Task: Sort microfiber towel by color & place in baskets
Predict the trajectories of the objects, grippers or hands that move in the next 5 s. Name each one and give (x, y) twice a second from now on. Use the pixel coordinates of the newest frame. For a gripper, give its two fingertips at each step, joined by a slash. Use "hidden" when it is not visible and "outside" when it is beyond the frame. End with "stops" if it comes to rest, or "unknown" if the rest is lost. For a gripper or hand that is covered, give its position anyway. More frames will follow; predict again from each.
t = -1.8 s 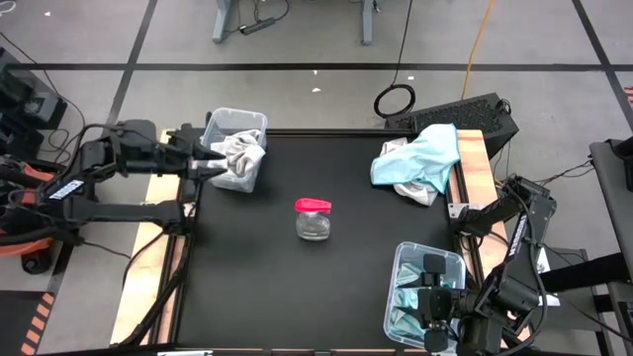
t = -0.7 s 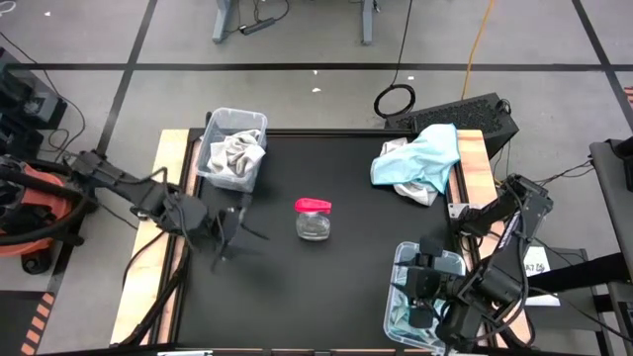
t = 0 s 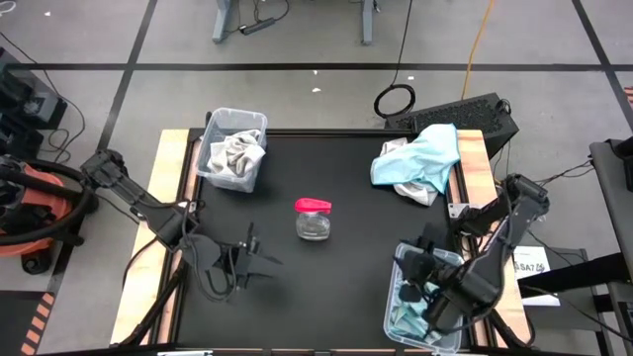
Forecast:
robot's left gripper: (283, 265)/(278, 280) (286, 262)/(282, 277) (289, 255)/(285, 270) (298, 246)/(295, 259) (304, 234)/(302, 247) (307, 224)/(305, 238) stops
robot's right gripper: (394, 254)/(400, 240) (392, 235)/(399, 223) (386, 204)/(394, 192) (391, 180)/(398, 169) (397, 176)/(404, 165) (395, 170)/(403, 161) (399, 165)/(407, 157) (399, 162)/(404, 157) (402, 161)/(402, 161) (405, 155)/(405, 155) (413, 144)/(413, 144)

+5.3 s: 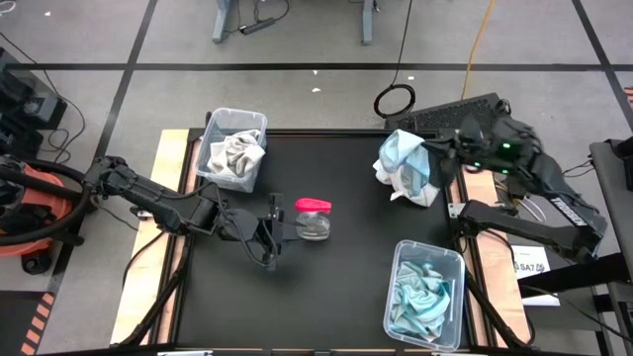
light blue microfiber towel: (405, 161) (416, 188) (434, 222) (453, 242) (454, 256) (442, 262) (436, 267) (427, 280) (421, 291) stops
robot's left gripper: (307, 227)/(305, 240) (307, 227)/(305, 240) (307, 221)/(306, 235) (309, 208)/(309, 221) (309, 195)/(310, 207) (310, 195)/(312, 207) (309, 201)/(311, 214) (290, 209)/(291, 221) (267, 210)/(269, 222) stops
robot's right gripper: (420, 142)/(420, 142) (437, 167)/(437, 167) (458, 199)/(458, 199) (482, 222)/(482, 222) (489, 236)/(489, 236) (455, 253)/(455, 253) (451, 264)/(451, 264) (440, 286)/(440, 286) (426, 298)/(426, 298) (411, 298)/(411, 298) (418, 310)/(415, 306)

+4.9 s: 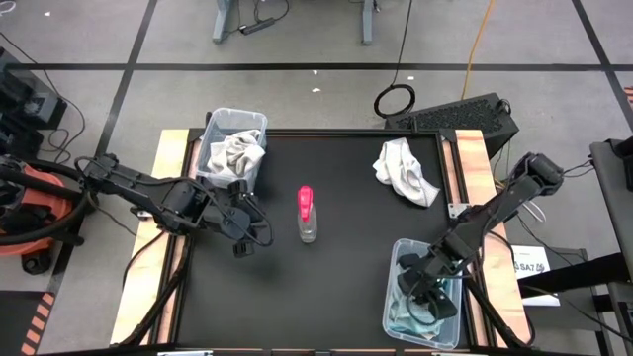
white microfiber towel: (405, 173) (405, 173) (405, 173) (405, 173) (405, 173) (405, 173) (405, 173) (405, 174) (403, 178) (398, 183) (375, 185)
robot's left gripper: (265, 213)/(267, 226) (266, 212)/(267, 225) (266, 211)/(267, 224) (270, 213)/(271, 225) (271, 210)/(271, 223) (271, 209)/(272, 222) (272, 210)/(273, 223) (271, 214)/(271, 226) (270, 215)/(271, 228) (273, 209)/(275, 221) (291, 199)/(293, 212)
robot's right gripper: (417, 306)/(416, 304) (421, 300)/(413, 286) (418, 237)/(417, 221) (410, 217)/(411, 202) (409, 202)/(411, 188) (400, 187)/(403, 174) (396, 179)/(402, 168) (391, 184)/(399, 172) (390, 187)/(393, 182) (389, 187)/(390, 187) (383, 178)/(383, 178)

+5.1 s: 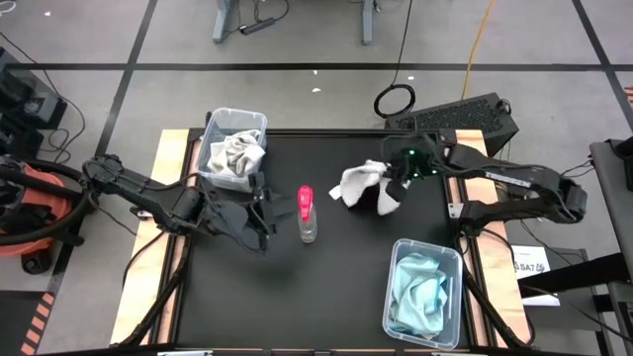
white microfiber towel: (370, 185) (365, 181) (365, 193) (363, 216) (359, 228) (356, 234) (342, 221) (308, 184) (274, 148) (247, 125) (236, 127)
robot's left gripper: (295, 197)/(297, 211) (302, 186)/(306, 203) (319, 174)/(325, 205) (343, 180)/(346, 211) (358, 199)/(352, 231) (357, 207)/(351, 231) (353, 223)/(353, 225) (334, 197)/(334, 198) (283, 137)/(283, 139) (237, 114)/(237, 115) (227, 122)/(228, 123)
robot's right gripper: (381, 175)/(381, 175) (378, 165)/(378, 165) (379, 177)/(379, 177) (373, 204)/(373, 204) (362, 215)/(362, 215) (356, 216)/(356, 216) (356, 218)/(353, 210) (367, 202)/(366, 180) (383, 200)/(383, 178) (385, 202)/(385, 180) (386, 206)/(385, 184)

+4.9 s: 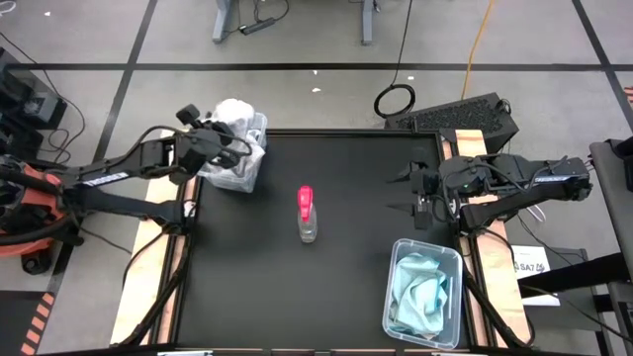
white microfiber towel: (234, 125) (240, 137) (237, 145) stops
robot's left gripper: (225, 119)/(226, 120) (233, 134)/(234, 136) (239, 144)/(240, 145) (239, 148)/(241, 149) (231, 138)/(237, 148) (226, 138)/(233, 149) (222, 148)/(227, 160) (210, 155)/(214, 167) (219, 163)/(222, 175) (221, 163)/(223, 175) (231, 166)/(233, 178)
robot's right gripper: (386, 206)/(385, 184) (388, 216)/(385, 194) (385, 228)/(382, 206) (383, 233)/(379, 211) (383, 233)/(379, 211) (382, 227)/(379, 205) (392, 216)/(390, 193) (412, 205)/(411, 181) (423, 198)/(423, 175) (430, 197)/(430, 175) (428, 201)/(428, 179)

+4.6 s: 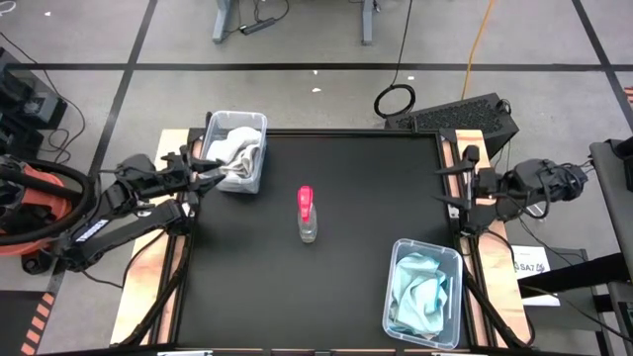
robot's left gripper: (224, 164)/(226, 176) (232, 167)/(234, 179) (234, 172)/(235, 184) (246, 183)/(246, 194) (249, 187)/(250, 199) stops
robot's right gripper: (431, 197)/(431, 176) (426, 201)/(427, 180) (427, 203)/(426, 182) (423, 205)/(422, 184) (410, 214)/(410, 194) (412, 212)/(412, 192) (409, 213)/(410, 193) (409, 216)/(409, 196) (403, 221)/(403, 202) (403, 223)/(402, 209) (403, 220)/(403, 208)

